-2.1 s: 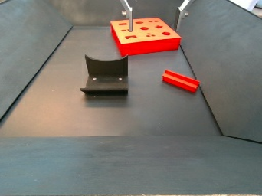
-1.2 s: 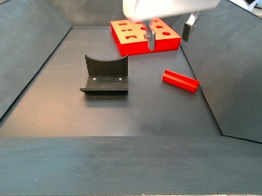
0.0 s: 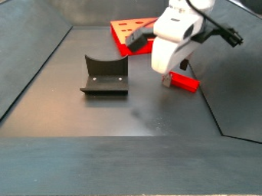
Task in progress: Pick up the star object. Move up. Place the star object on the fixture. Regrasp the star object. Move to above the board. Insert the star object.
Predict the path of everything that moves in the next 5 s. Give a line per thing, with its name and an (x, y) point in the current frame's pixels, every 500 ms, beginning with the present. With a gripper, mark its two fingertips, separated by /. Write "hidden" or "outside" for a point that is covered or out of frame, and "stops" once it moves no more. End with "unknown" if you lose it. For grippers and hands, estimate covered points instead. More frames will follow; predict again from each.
red star-shaped peg: (181, 81) (181, 82) (180, 83) (182, 83) (185, 74) (187, 63) (192, 47) (199, 25) (187, 18) (169, 15) (153, 14)
gripper: (167, 83)/(181, 70) (170, 86)/(178, 77) (171, 85)/(177, 79) (173, 86)/(178, 79) (174, 78)/(180, 72) (176, 67)/(182, 62) (180, 53)/(186, 47) (186, 31)/(192, 26) (172, 22)/(183, 19) (154, 19)/(169, 18) (142, 18)/(157, 18)

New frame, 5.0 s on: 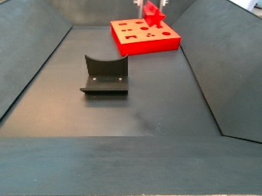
red star-shaped peg: (153, 14) (136, 18) (118, 20) (105, 22) (106, 37) (106, 59) (105, 64) (105, 69) stops
gripper: (142, 18)/(157, 18) (126, 20)/(141, 20) (109, 19)/(125, 20) (96, 18)/(112, 18) (98, 32)/(113, 32) (99, 58)/(112, 57) (98, 67)/(111, 67) (89, 62)/(118, 61) (84, 38)/(117, 38) (84, 11)/(118, 10) (86, 6)/(120, 4)

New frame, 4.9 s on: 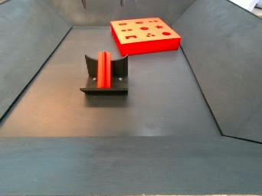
red star-shaped peg: (104, 70) (104, 70) (104, 70) (104, 70) (104, 70) (104, 70) (104, 70) (104, 70) (106, 68) (109, 63) (112, 58)
gripper: (86, 6)/(120, 4) (86, 8)/(120, 5) (86, 9)/(121, 6) (86, 7)/(122, 5) (86, 6)/(123, 4) (85, 5)/(122, 2) (89, 19)/(124, 17) (92, 44)/(125, 42) (93, 61)/(124, 59) (93, 67)/(122, 65) (104, 60)/(117, 59)

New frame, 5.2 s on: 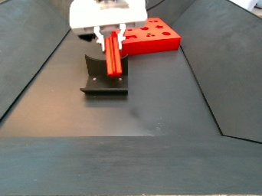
red star-shaped peg: (113, 56) (119, 35) (124, 10) hidden hidden hidden hidden hidden hidden (163, 3) (163, 10)
gripper: (107, 53)/(120, 52) (112, 32)/(127, 31) (115, 7)/(132, 5) outside outside outside outside outside outside outside (159, 5)/(168, 6)

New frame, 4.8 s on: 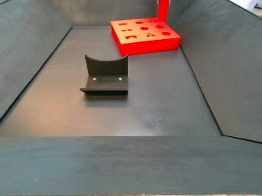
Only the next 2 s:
red star-shaped peg: (163, 7) (164, 14) (163, 14) (161, 16) (160, 18)
gripper: (159, 2)/(168, 3) (159, 8)/(168, 9) (158, 10)/(167, 11) (155, 11)/(164, 12) (156, 14)/(164, 15)

